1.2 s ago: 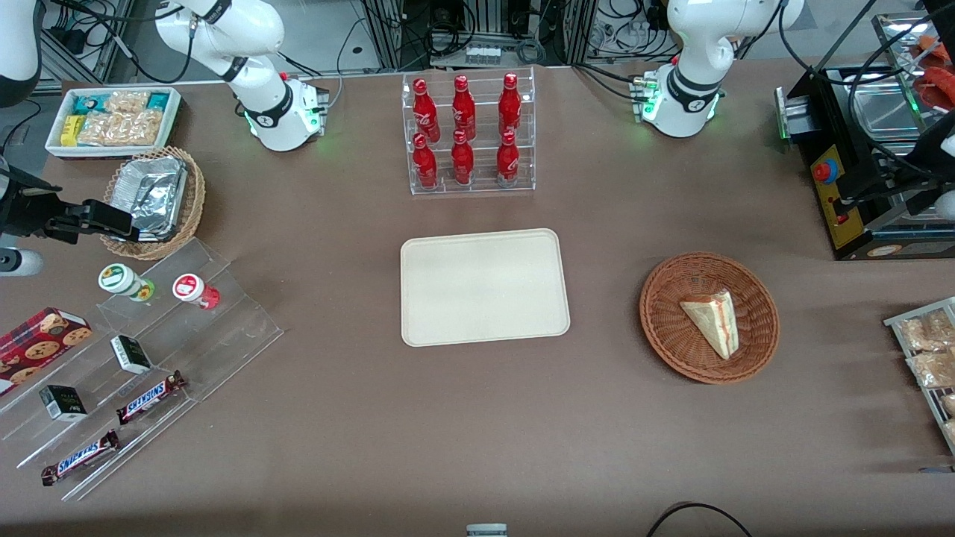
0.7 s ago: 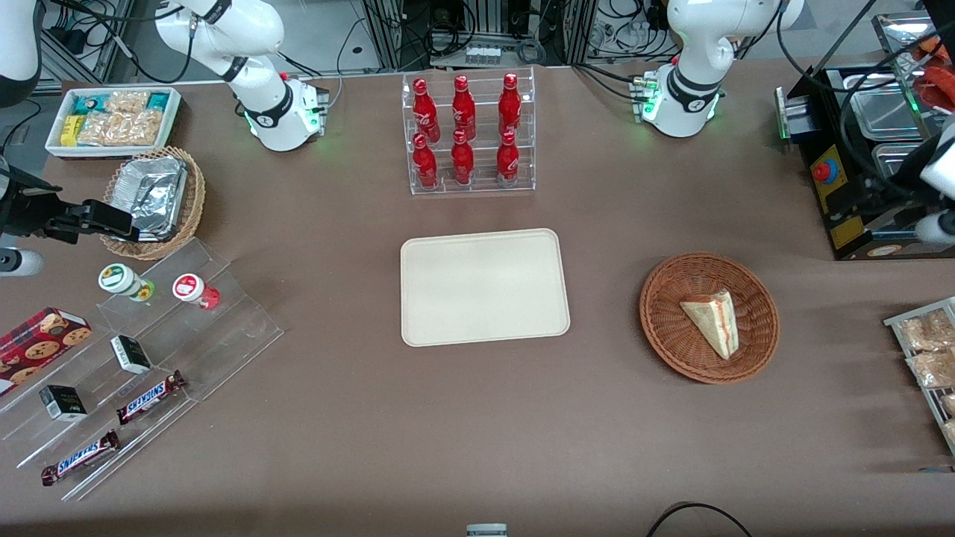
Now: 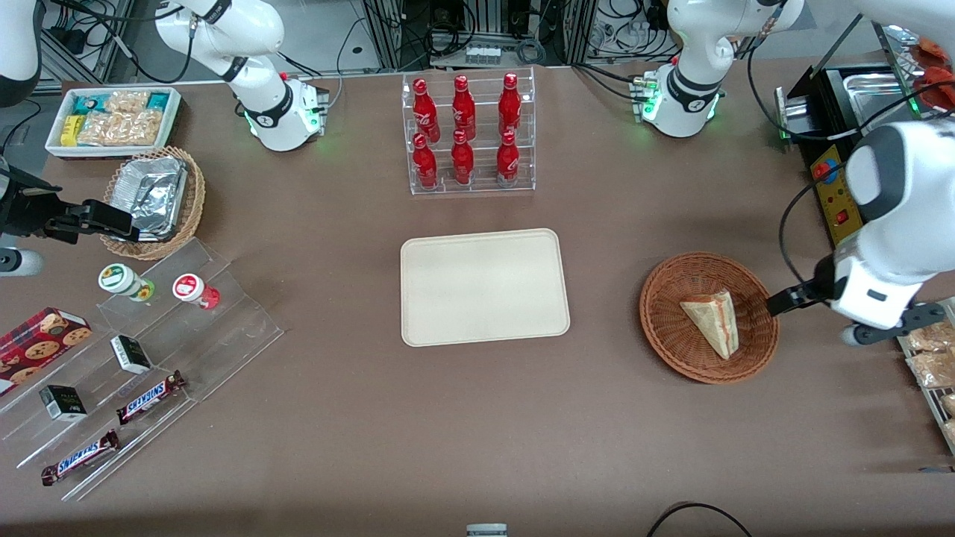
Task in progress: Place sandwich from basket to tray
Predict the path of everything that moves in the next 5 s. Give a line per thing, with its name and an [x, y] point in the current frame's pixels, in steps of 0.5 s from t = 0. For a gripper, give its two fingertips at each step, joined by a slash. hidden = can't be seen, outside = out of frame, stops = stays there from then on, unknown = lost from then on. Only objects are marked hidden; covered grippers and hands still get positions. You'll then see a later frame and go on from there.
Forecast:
triangular sandwich: [713, 322] [713, 322] [713, 322] [713, 322] [713, 322] [687, 317] [644, 310] [589, 297] [518, 277] [499, 276] [492, 274]
gripper: [772, 311]/[819, 295] [730, 317]/[765, 294] [717, 313]/[749, 290] [704, 310]/[736, 289] [703, 311]/[732, 292] [710, 314]/[721, 307] [687, 292]/[695, 289] [581, 260]/[589, 259] [516, 254]/[523, 253] [497, 256]/[503, 256] [486, 255]/[492, 254]

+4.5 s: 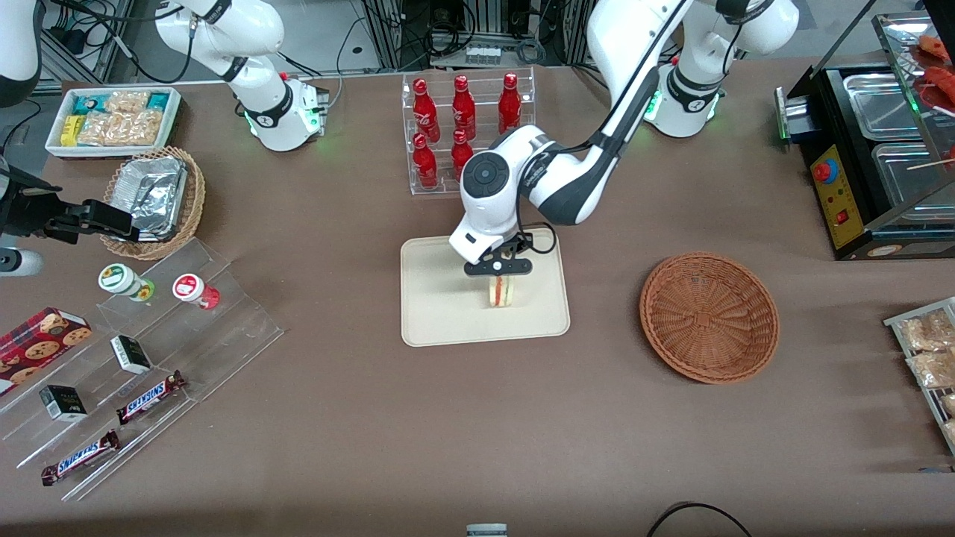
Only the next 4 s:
gripper: [498, 256]/[504, 256] [486, 255]/[492, 255] [478, 254]/[497, 252] [472, 258]/[513, 251] [544, 263]/[590, 248] [666, 257]/[719, 243] [765, 229]/[824, 223] [771, 220]/[831, 214] [781, 221]/[841, 217]

